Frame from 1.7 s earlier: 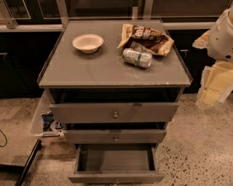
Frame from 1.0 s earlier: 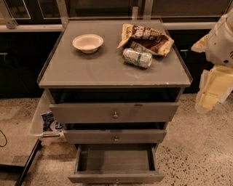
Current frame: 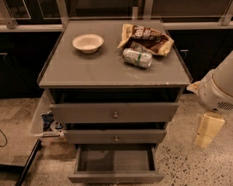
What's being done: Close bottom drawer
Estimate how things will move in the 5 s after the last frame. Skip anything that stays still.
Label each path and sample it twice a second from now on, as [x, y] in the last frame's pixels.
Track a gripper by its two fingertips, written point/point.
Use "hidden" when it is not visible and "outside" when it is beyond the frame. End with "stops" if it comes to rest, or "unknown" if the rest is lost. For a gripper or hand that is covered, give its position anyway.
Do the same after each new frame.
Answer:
robot gripper with yellow fingers: [187, 88]/[199, 147] [178, 104]/[187, 158] [171, 111]/[179, 162] [167, 113]/[175, 164] [170, 114]/[177, 167] [164, 124]/[168, 164] [158, 133]/[159, 162] [154, 142]/[153, 158] [153, 148]/[153, 151] [151, 158]/[151, 161] [149, 170]/[149, 173]

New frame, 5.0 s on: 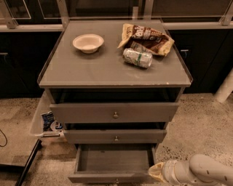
grey wooden drawer with round knob: [116, 164] [116, 164] [116, 164] [116, 164] [116, 164] [116, 164] [116, 164] [116, 163] [116, 162] [116, 162] [116, 157]
robot gripper with yellow fingers: [149, 170]/[149, 173] [149, 172]/[149, 175] [148, 173]/[148, 175] [147, 174]/[147, 177] [144, 177]/[144, 179] [140, 179]/[140, 181] [138, 179]/[138, 181] [137, 179]/[137, 182] [137, 179]/[137, 181] [137, 177]/[137, 184] [139, 170]/[138, 185]

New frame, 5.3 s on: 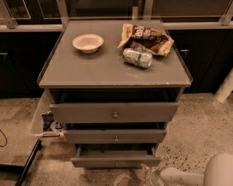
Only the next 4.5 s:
grey wooden drawer with round knob: [116, 151] [116, 150] [116, 150] [116, 146] [116, 145] stops
robot gripper with yellow fingers: [141, 165]/[139, 185] [140, 165]/[139, 177] [139, 166]/[139, 168] [139, 158]/[139, 160] [140, 151]/[140, 153] [141, 152]/[141, 155] [142, 158]/[142, 160] [142, 157]/[141, 161] [141, 155]/[139, 162] [140, 153]/[138, 163]

